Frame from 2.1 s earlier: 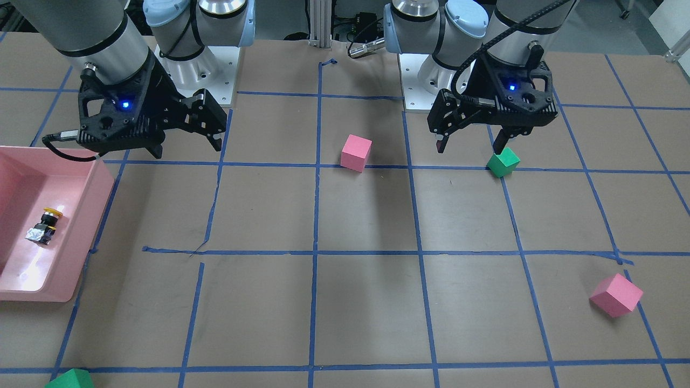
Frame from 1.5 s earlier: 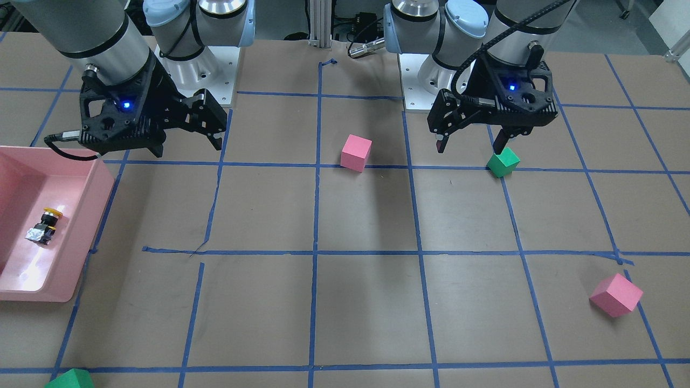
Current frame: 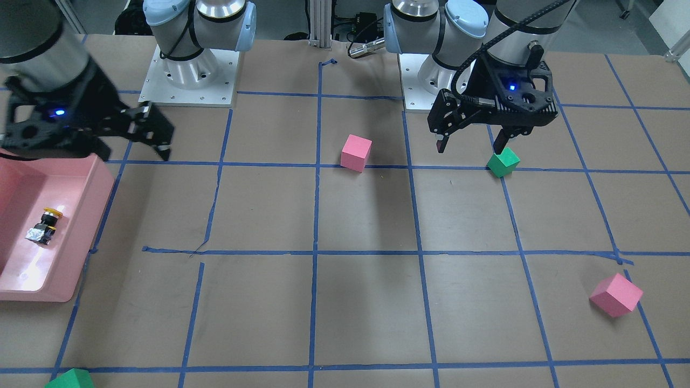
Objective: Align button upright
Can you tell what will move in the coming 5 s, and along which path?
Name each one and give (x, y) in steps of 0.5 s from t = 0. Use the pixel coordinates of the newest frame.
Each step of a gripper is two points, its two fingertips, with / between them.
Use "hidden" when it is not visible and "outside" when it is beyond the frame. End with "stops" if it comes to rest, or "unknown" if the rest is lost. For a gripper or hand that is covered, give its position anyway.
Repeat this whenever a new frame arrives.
yellow-capped push button: (43, 226) (43, 226) (43, 226) (43, 226) (43, 226) (43, 226) (43, 226) (33, 224) (17, 221) (12, 222) (90, 244)
robot's right gripper: (165, 155)/(111, 155) (62, 175)/(17, 162) (41, 199)/outside (53, 214)/(15, 201) (53, 220)/(14, 208) (57, 227)/(18, 216) (61, 231)/(33, 223) (49, 230)/(31, 225) (22, 222)/(3, 217) (15, 222)/outside (98, 246)/(77, 240)

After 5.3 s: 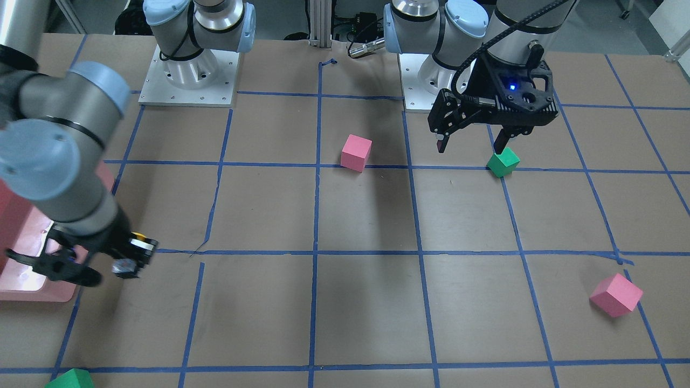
yellow-capped push button: (132, 255) hidden hidden hidden hidden (331, 299) stops
robot's left gripper: (494, 151)/(442, 150) (493, 151)/(441, 151) (502, 162)/(448, 162) (500, 178)/(445, 178) (475, 167)/(426, 170) (438, 167)/(393, 171) (405, 180)/(363, 183) (372, 208)/(332, 210) (355, 239)/(316, 234) (348, 263)/(313, 254) (358, 280)/(323, 269)
robot's right gripper: (163, 268)/(142, 263) (268, 298)/(249, 293) (316, 304)/(297, 300) (336, 298)/(318, 294) (349, 290)/(315, 284) (323, 285)/(278, 277) (222, 261)/(177, 249) (191, 165)/(141, 154) (190, 115)/(138, 106) stops

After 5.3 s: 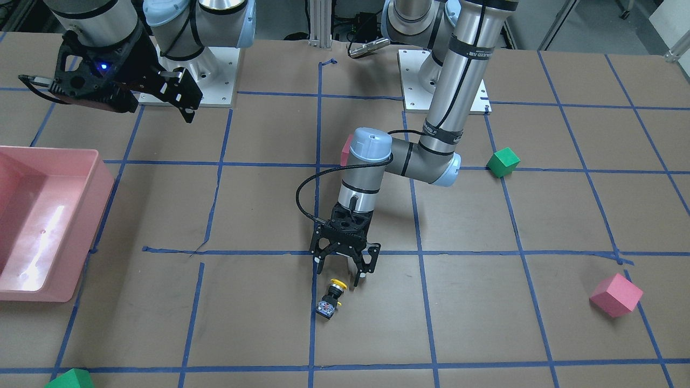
yellow-capped push button: (331, 299) (331, 299) (331, 299) (336, 292) (346, 279) (332, 257) (314, 233) (309, 231) (311, 241) (313, 247) (313, 248)
robot's left gripper: (354, 285)/(321, 274) (346, 290)/(326, 284) (347, 294)/(328, 287) (350, 296)/(332, 291) (359, 273)/(339, 273) (332, 222)/(316, 228) (314, 205)/(302, 217) (311, 225)/(301, 239) (316, 227)/(305, 242) (332, 211)/(308, 240) (366, 159)/(327, 175)
robot's right gripper: (189, 118)/(138, 109) (190, 119)/(139, 109) (192, 119)/(141, 109) (193, 120)/(142, 109) (192, 120)/(142, 110) (191, 119)/(141, 109) (191, 121)/(141, 111) (190, 123)/(139, 112) (189, 123)/(138, 113) (190, 129)/(138, 120) (192, 130)/(139, 124)

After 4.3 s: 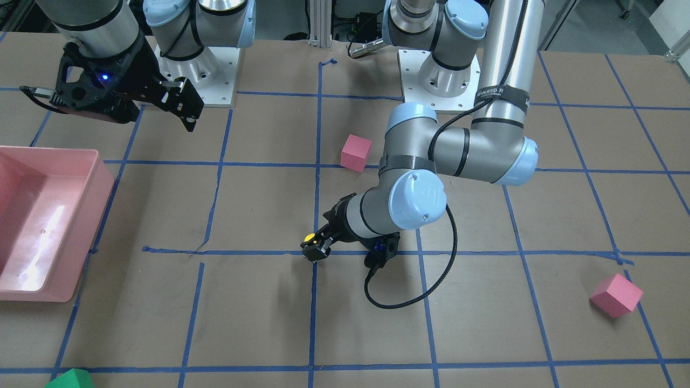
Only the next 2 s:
robot's left gripper: (324, 220)/(306, 245) (344, 183)/(312, 207) (402, 135)/(356, 137) (471, 143)/(419, 137) (477, 135)/(423, 130)
robot's right gripper: (190, 126)/(139, 116) (190, 129)/(137, 123) (193, 131)/(140, 125) (200, 136)/(145, 134) (207, 137)/(152, 136)

